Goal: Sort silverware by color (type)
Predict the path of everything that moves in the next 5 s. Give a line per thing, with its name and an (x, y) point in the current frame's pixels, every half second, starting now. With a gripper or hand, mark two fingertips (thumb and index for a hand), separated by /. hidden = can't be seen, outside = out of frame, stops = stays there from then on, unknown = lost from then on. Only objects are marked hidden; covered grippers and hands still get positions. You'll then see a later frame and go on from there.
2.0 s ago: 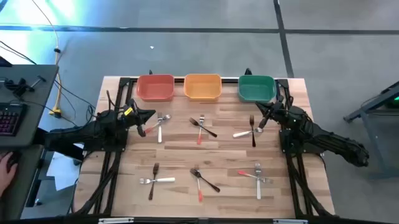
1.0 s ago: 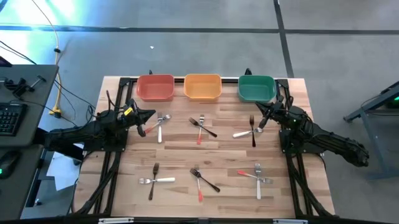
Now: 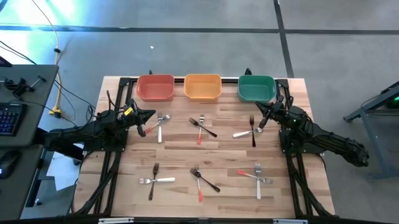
black fork: (203, 128) (203, 128) (203, 128) (203, 128) (203, 128) (203, 128) (203, 128) (203, 127) (201, 125) (193, 121) (186, 128)
robot's left gripper: (155, 111)/(155, 111) (157, 119)/(157, 119) (162, 127)/(162, 127) (166, 128)/(166, 128) (164, 129)/(164, 129) (166, 137)/(166, 137) (182, 134)/(182, 135) (193, 117)/(193, 121) (192, 117)/(191, 122) (181, 118)/(180, 122) (187, 116)/(187, 120)

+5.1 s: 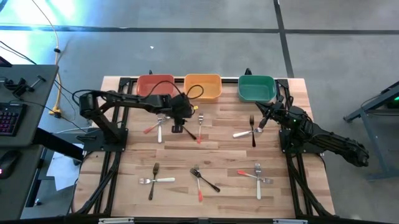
black fork: (185, 129) (183, 132) (183, 132) (183, 131) (181, 118) (169, 87) (158, 85) (157, 90) stops
robot's left gripper: (187, 116)/(187, 121) (183, 123)/(182, 127) (181, 127)/(179, 131) (180, 128)/(179, 129) (178, 118)/(178, 118) (164, 88)/(164, 88) (155, 86)/(155, 86) (155, 91)/(156, 91) (160, 84)/(160, 84) (165, 92)/(165, 92) (168, 99)/(168, 99)

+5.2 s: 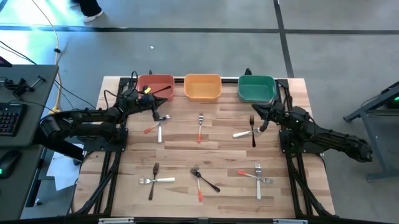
white-handled fork: (248, 133) (248, 133) (248, 133) (248, 133) (248, 133) (248, 133) (245, 129) (227, 109) (210, 89) (203, 83) (203, 86)
robot's right gripper: (252, 105)/(252, 105) (246, 112)/(246, 111) (240, 115)/(242, 112) (241, 127)/(242, 124) (244, 135)/(246, 128) (247, 134)/(248, 129) (247, 134)/(247, 134) (232, 132)/(232, 132) (210, 92)/(210, 92) (202, 86)/(202, 86) (202, 88)/(203, 86)

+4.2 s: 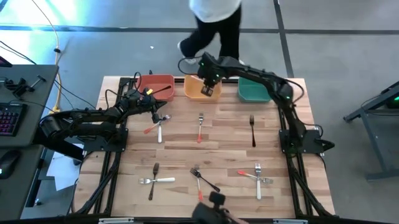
white-handled fork: (203, 82) (203, 84) (203, 87) (203, 90) hidden (203, 90) stops
red-handled fork: (255, 177) (255, 177) (255, 177) (255, 177) (255, 177) (255, 177) (255, 177) (255, 177) (255, 177) (254, 176) (249, 170)
robot's right gripper: (206, 85)/(206, 84) (203, 87)/(203, 86) (202, 89)/(203, 86) (192, 88)/(192, 88) (181, 100)/(181, 100) (203, 118)/(203, 118) (235, 150)/(235, 149) (244, 170)/(246, 163) (251, 177)/(253, 171) (252, 176)/(253, 171) (251, 172)/(251, 171)

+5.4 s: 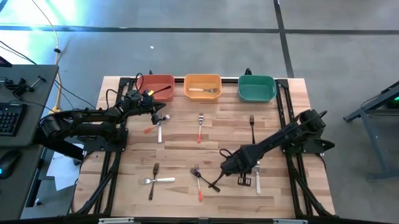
red-handled fork: (244, 165) hidden (252, 86) (254, 88) (255, 90) (256, 91) hidden hidden hidden hidden hidden
robot's left gripper: (166, 104)/(166, 104) (166, 104)/(166, 104) (166, 104)/(166, 104) (166, 104)/(166, 104) (167, 103)/(167, 103) (171, 111)/(171, 111) (165, 140)/(165, 141) (160, 163)/(158, 168) (157, 173)/(155, 180) (161, 177)/(159, 184) (159, 178)/(159, 180)
robot's right gripper: (244, 168)/(244, 168) (245, 119)/(245, 119) (248, 85)/(248, 85) (253, 88)/(253, 88) (253, 89)/(254, 87) (234, 83)/(234, 83) (224, 88)/(225, 88) (221, 94)/(221, 94) stops

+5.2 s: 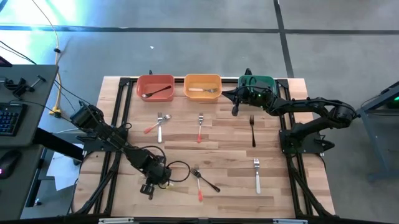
white-handled fork: (158, 179) (159, 162) (175, 110) (195, 89) (202, 83) (202, 86) stops
hand on the left: outside outside outside (178, 215)/(181, 207) (177, 211)/(181, 202) (168, 214)/(171, 205) (156, 220)/(158, 214) outside outside outside outside
robot's left gripper: (157, 181)/(157, 181) (160, 161)/(160, 162) (182, 106)/(182, 106) (201, 82)/(201, 83) (202, 82)/(202, 82) (201, 80)/(201, 83) (190, 83)/(190, 83) (162, 95)/(162, 95) (159, 118)/(159, 118) (156, 120)/(157, 123) (155, 120)/(156, 124)
robot's right gripper: (222, 93)/(222, 93) (222, 94)/(222, 93) (222, 94)/(222, 94) (222, 94)/(222, 93) (222, 94)/(222, 94) (222, 95)/(222, 94) (222, 95)/(222, 95) (222, 95)/(222, 95) (219, 102)/(219, 102) stops

